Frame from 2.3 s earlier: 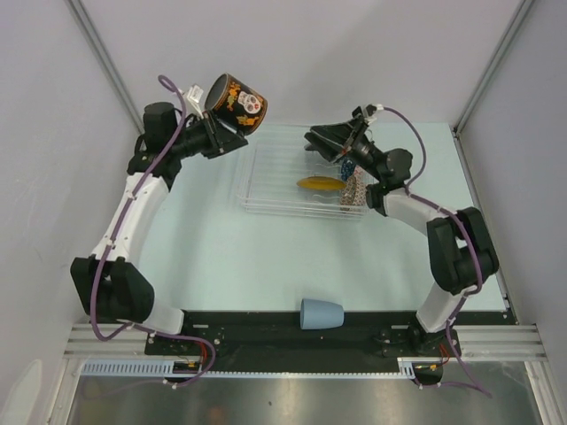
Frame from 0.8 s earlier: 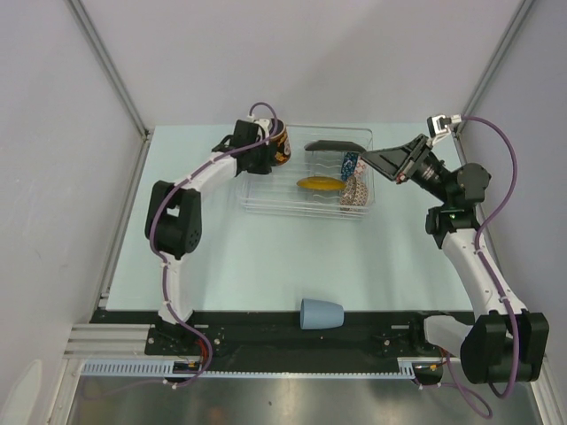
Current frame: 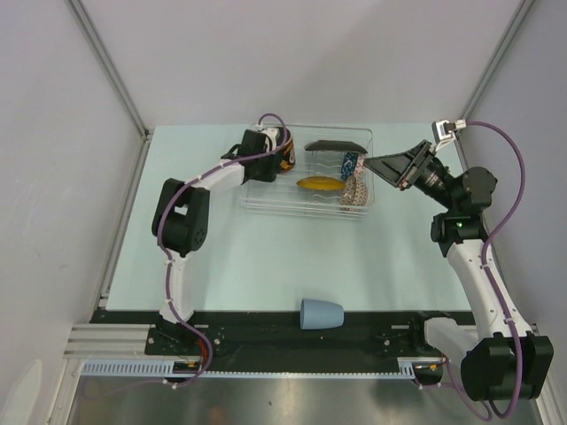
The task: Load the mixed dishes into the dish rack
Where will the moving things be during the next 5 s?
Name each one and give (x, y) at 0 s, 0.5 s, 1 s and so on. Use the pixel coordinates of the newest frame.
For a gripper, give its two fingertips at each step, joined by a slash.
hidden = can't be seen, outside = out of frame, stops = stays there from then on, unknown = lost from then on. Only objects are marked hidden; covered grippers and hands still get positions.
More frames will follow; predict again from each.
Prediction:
light blue cup: (321, 314) (321, 314) (321, 314) (321, 314) (324, 315) (327, 315) (329, 314) (332, 264) (325, 190) (296, 159) (286, 143)
robot's left gripper: (271, 176)/(275, 176) (261, 165)/(283, 170) (233, 146)/(259, 161) (217, 183)/(242, 195) (207, 178)/(234, 186) (205, 174)/(232, 182) (207, 176)/(233, 184) (205, 169)/(231, 177) (233, 143)/(242, 145) (263, 147)/(255, 144) (273, 152)/(264, 149)
robot's right gripper: (366, 159)/(366, 160) (359, 171)/(363, 174) (304, 273)/(324, 258) (296, 292)/(313, 270) (291, 305)/(304, 282) (310, 308)/(322, 290) (319, 302)/(322, 299) (308, 275)/(308, 275) (347, 174)/(347, 174) (314, 147)/(314, 147) (301, 137)/(301, 137)

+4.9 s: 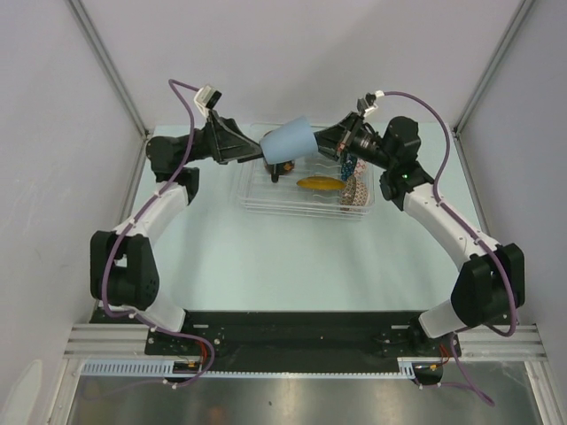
light blue cup: (289, 142) (277, 145) (276, 144) (269, 139) (261, 148) (262, 165) (262, 173) hidden hidden hidden (264, 184)
robot's left gripper: (270, 151)/(261, 148) (277, 152)/(269, 149) (276, 152)/(273, 150) (256, 136)/(261, 137) (243, 151)/(261, 159) (243, 158)/(256, 175) (244, 163)/(252, 182) (248, 165)/(250, 186) (253, 170)/(251, 191) (254, 177)/(247, 197) (259, 178)/(252, 197)
robot's right gripper: (304, 138)/(304, 138) (288, 142)/(288, 142) (286, 142)/(286, 142) (310, 136)/(317, 155) (344, 149)/(359, 162) (347, 165)/(364, 177) (348, 173)/(366, 185) (349, 177)/(366, 189) (350, 182)/(367, 193) (350, 185)/(367, 197) (350, 187)/(366, 200)

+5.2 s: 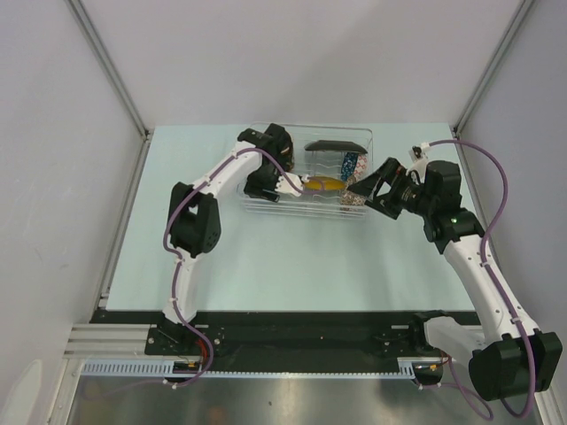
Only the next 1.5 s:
robot's left gripper: (261, 178)/(254, 197) (266, 170)/(258, 196) (273, 152)/(273, 181) (221, 149)/(245, 170)
robot's right gripper: (350, 187)/(366, 200) (349, 188)/(364, 201) (350, 191)/(368, 203) (354, 203)/(379, 209)

